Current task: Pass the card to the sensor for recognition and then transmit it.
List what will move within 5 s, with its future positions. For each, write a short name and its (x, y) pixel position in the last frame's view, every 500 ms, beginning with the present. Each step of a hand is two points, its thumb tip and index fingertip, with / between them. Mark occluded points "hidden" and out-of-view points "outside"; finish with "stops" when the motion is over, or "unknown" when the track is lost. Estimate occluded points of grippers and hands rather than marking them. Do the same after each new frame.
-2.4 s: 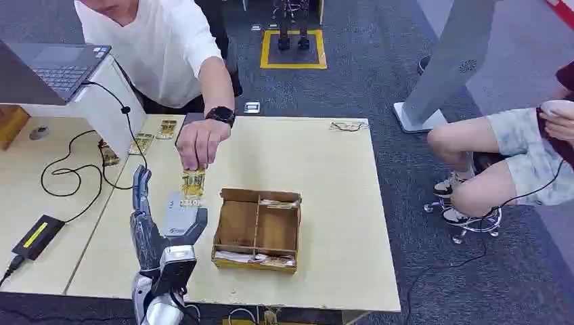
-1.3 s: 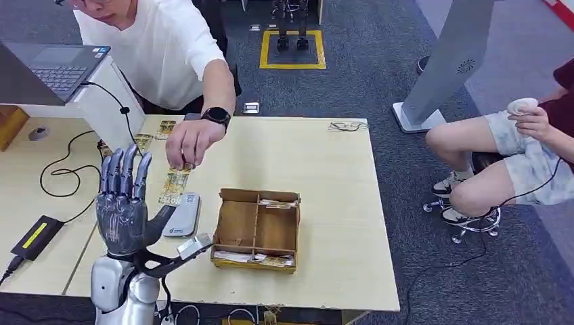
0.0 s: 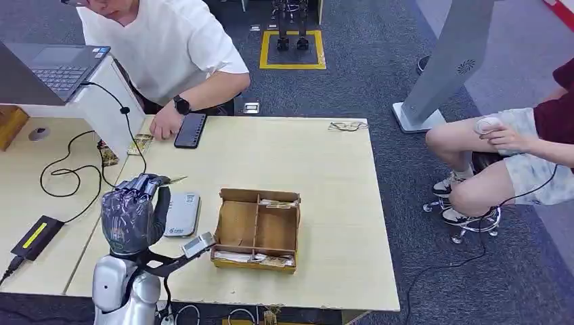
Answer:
yellow printed card: (170, 181) (159, 180) hidden (189, 207) (190, 206) (189, 201) (182, 187) (177, 161) (174, 139) (171, 123) (168, 125)
yellow printed card: (166, 129) (163, 130) (162, 121) (244, 208) (238, 256) (234, 258) (248, 255) (259, 253) stops
divided cardboard box: (257, 231) (257, 231) (257, 231) (257, 231) (257, 231) (257, 231) (272, 226) (282, 223) stops
white handheld controller: (490, 127) (474, 143) (468, 151) (468, 155) (471, 150) (492, 125) (497, 103) (483, 92) (482, 90) (492, 89) (537, 100)
robot hand: (165, 187)/(168, 180) (155, 182)/(153, 175) (194, 206)/(187, 198) (198, 210)/(194, 201) (197, 210)/(196, 202) (194, 204)/(194, 197) (187, 190)/(189, 182) (176, 164)/(177, 156) (180, 156)/(173, 136) (195, 162)/(177, 121) (204, 178)/(177, 133)
human hand on the left: (154, 128)/(152, 136) (142, 135)/(140, 145) (161, 109)/(162, 116) (249, 194)/(254, 204) (237, 236)/(244, 253) (218, 198)/(230, 217) (237, 183)/(244, 197) (206, 162)/(209, 175) (172, 135)/(176, 147) (170, 112)/(175, 122) (161, 111)/(161, 120)
human hand on the right: (490, 126)/(480, 136) (479, 137)/(468, 148) (472, 145)/(467, 155) (472, 149)/(467, 159) (474, 145)/(469, 155) (492, 122)/(484, 132) (496, 101)/(486, 111) (484, 89)/(474, 99) (482, 86)/(472, 97) (490, 86)/(479, 96) (536, 98)/(522, 105)

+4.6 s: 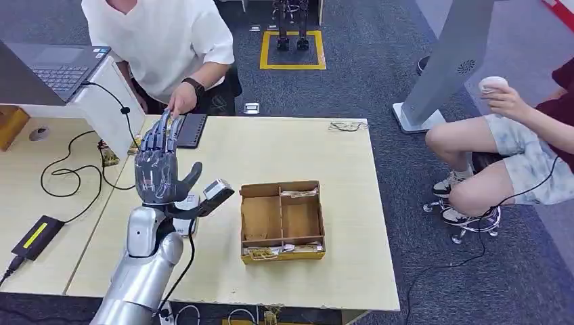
gray card reader: (181, 214) (181, 214) (181, 214) (181, 214) (181, 214) (179, 217) (170, 231) stops
white handheld controller: (494, 89) (548, 102) (565, 109) (555, 105) (549, 104) (527, 106) (516, 110) (510, 114) (507, 116) stops
robot hand: (198, 163)/(178, 118) (205, 181)/(177, 136) (215, 222)/(186, 180) (232, 255)/(222, 212) (256, 280)/(265, 240) (266, 287)/(289, 252) (266, 269)/(286, 231) (265, 268)/(286, 232) (265, 265)/(284, 226) (261, 259)/(276, 218) (257, 254)/(268, 216)
human hand on the left: (170, 108)/(175, 117) (159, 111)/(157, 120) (212, 154)/(213, 166) (244, 176)/(248, 188) (229, 169)/(236, 176) (175, 198)/(195, 209) (179, 204)/(196, 215) (214, 181)/(225, 190) stops
human hand on the right: (491, 86)/(481, 96) (547, 101)/(533, 108) (565, 109)/(552, 115) (553, 101)/(541, 109) (545, 99)/(534, 105) (523, 101)/(514, 106) (514, 105)/(504, 111) (510, 110)/(500, 117) (507, 111)/(498, 118) stops

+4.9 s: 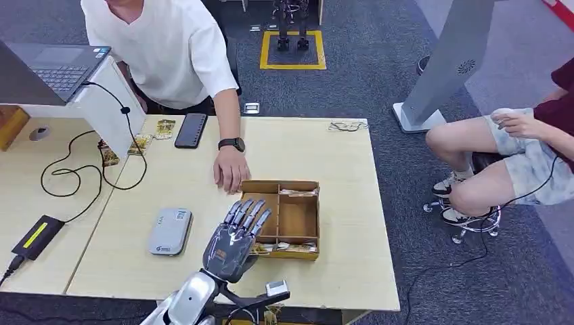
white handheld controller: (504, 118) (509, 117) (509, 116) (516, 98) (518, 94) (531, 105) (552, 118) (547, 123) (535, 123) (526, 125) (517, 128)
robot hand: (257, 255)/(269, 211) (257, 250)/(265, 235) (258, 250)/(267, 242) (244, 222)/(251, 218) (227, 200)/(235, 196) (227, 206)/(224, 185) (237, 229)/(220, 185) (235, 250)/(222, 205) (237, 266)/(237, 224) (240, 270)/(248, 229) (242, 270)/(256, 231)
human hand on the right: (504, 114)/(495, 121) (509, 112)/(500, 119) (509, 111)/(500, 118) (514, 95)/(504, 102) (515, 93)/(505, 100) (530, 104)/(519, 112) (550, 116)/(538, 125) (546, 120)/(534, 129) (534, 120)/(523, 129) (523, 121)/(513, 129) (513, 124)/(503, 129)

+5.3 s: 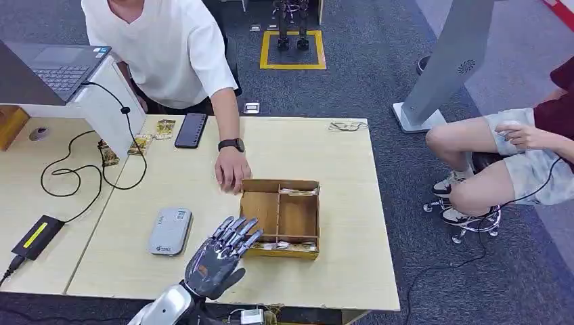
white handheld controller: (511, 130) (514, 130) (516, 127) (516, 127) (518, 125) (521, 123) (520, 122) (512, 119) (507, 116) stops
robot hand: (244, 270)/(262, 232) (243, 263)/(255, 220) (247, 252)/(252, 227) (250, 250)/(253, 240) (250, 256)/(255, 237) (250, 265)/(258, 231) (251, 276)/(263, 233) (252, 281)/(268, 240) (254, 270)/(269, 229) (258, 265)/(274, 223) (260, 273)/(279, 233)
human hand on the left: (219, 183)/(228, 190) (219, 183)/(228, 190) (219, 183)/(228, 190) (219, 183)/(227, 190) (224, 183)/(231, 189) (230, 183)/(236, 189) (233, 182)/(241, 186) stops
human hand on the right: (507, 126)/(497, 129) (510, 125)/(500, 130) (513, 123)/(504, 127) (513, 122)/(503, 125) (516, 120)/(505, 123) (519, 118)/(509, 120) (518, 116)/(508, 118) (510, 113)/(499, 116) (506, 111)/(495, 116) stops

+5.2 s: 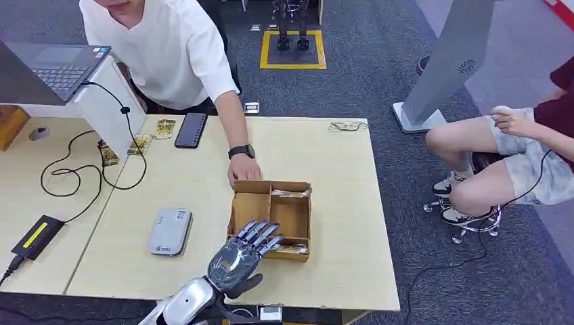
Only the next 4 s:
yellow printed card: hidden hidden hidden hidden hidden hidden (256, 233) (245, 211) (236, 167)
white handheld controller: (503, 117) (500, 118) (500, 120) (502, 117) (505, 113) (513, 102) (514, 91) (495, 75) (487, 66)
robot hand: (261, 277)/(281, 237) (261, 271)/(279, 229) (264, 263)/(279, 225) (262, 257)/(274, 234) (261, 251)/(268, 243) (263, 246)/(268, 239) (260, 236)/(265, 230) (249, 215)/(251, 208) (239, 171)/(244, 165)
human hand on the left: (231, 182)/(241, 184) (231, 182)/(241, 184) (231, 182)/(241, 184) (231, 184)/(241, 186) (231, 185)/(241, 189) (231, 186)/(242, 189) (237, 166)/(240, 181) (221, 148)/(222, 172) (225, 150)/(230, 165)
human hand on the right: (502, 112)/(492, 118) (499, 114)/(489, 119) (499, 115)/(488, 120) (502, 112)/(491, 119) (505, 110)/(495, 118) (513, 101)/(501, 108) (514, 88)/(500, 96) (496, 72)/(483, 81) (488, 65)/(476, 74)

